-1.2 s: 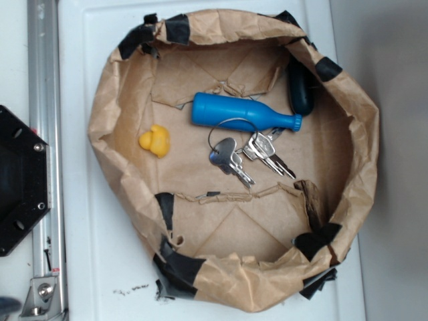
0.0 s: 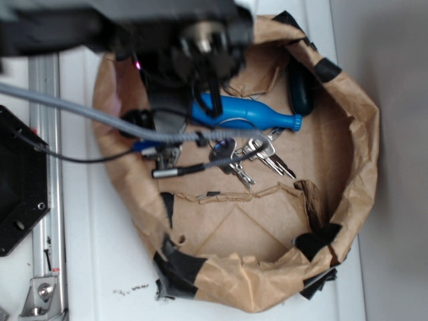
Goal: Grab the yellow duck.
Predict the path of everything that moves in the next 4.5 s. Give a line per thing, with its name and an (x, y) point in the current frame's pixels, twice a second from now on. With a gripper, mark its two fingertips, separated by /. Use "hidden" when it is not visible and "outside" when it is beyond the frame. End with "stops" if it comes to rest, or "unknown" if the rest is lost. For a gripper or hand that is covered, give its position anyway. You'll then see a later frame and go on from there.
robot's right gripper: (156, 63)/(163, 134) (156, 96)/(153, 155) (168, 90)/(163, 152) (187, 74)/(183, 140) (197, 102)/(189, 161) (182, 90)/(171, 149) (173, 77)/(163, 134) (180, 103)/(166, 158) (179, 124)/(170, 171) (170, 123)/(163, 160)

